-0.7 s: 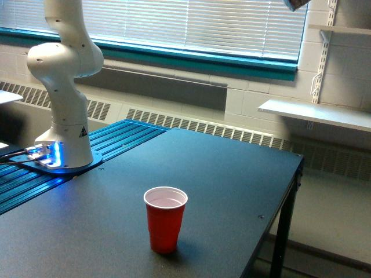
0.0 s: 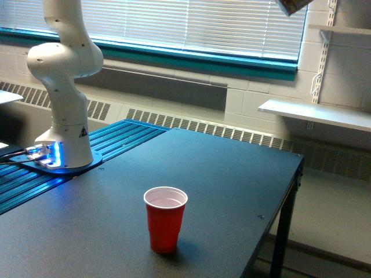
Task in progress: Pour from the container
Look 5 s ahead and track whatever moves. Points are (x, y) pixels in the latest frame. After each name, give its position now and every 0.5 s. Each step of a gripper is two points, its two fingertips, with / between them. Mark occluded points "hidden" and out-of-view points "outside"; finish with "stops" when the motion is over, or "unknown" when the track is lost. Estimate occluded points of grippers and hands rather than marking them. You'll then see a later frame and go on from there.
clear plastic container: (300, 0) (269, 20) (238, 40) (206, 61) (174, 87) (157, 112) (146, 134) (139, 147) (137, 155) (139, 161) (142, 162)
brown almonds: (293, 3) (261, 27) (229, 50) (196, 74) (164, 99) (147, 121) (137, 141) (131, 153) (130, 160) (133, 166) (138, 168)
gripper: outside (276, 6)/(276, 7) (239, 38)/(240, 39) (200, 67)/(202, 68) (168, 93)/(169, 93) (152, 116)/(154, 116) (142, 136)/(144, 137) (135, 147)/(137, 147) (132, 153)/(134, 154) (134, 159)/(136, 159) (137, 159)/(139, 160)

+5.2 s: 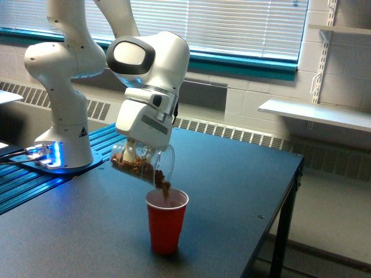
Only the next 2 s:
brown almonds: (140, 169) (141, 172) (145, 177) (147, 181) (155, 185)

